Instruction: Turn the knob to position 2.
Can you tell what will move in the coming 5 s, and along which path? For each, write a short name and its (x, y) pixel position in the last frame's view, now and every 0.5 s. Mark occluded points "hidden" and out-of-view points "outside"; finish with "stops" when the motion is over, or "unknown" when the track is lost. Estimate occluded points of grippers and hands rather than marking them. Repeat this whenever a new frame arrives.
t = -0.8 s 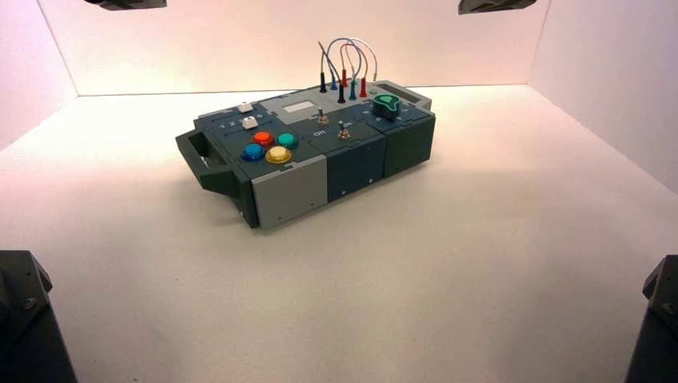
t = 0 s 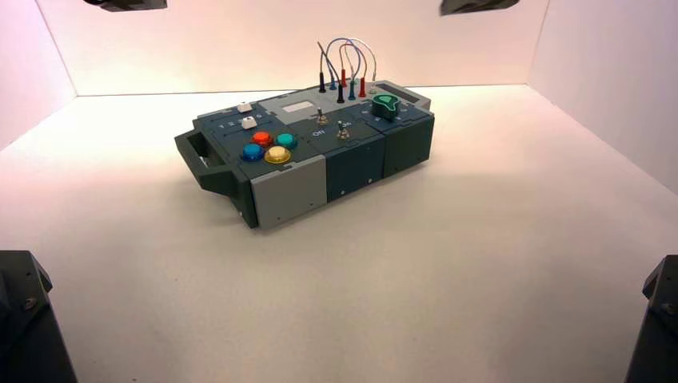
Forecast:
robot's right gripper: outside (421, 29) (398, 60) (388, 81) (386, 90) (396, 95) (404, 93) (412, 89) (415, 83) (410, 80) (423, 70)

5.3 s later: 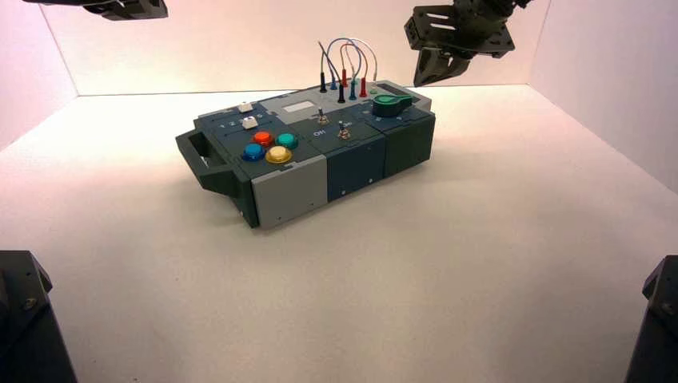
robot's right gripper: (426, 73) (424, 88) (422, 89) (421, 88) (415, 90) (412, 88) (411, 89) (410, 89) (416, 90) (423, 89) (428, 83)

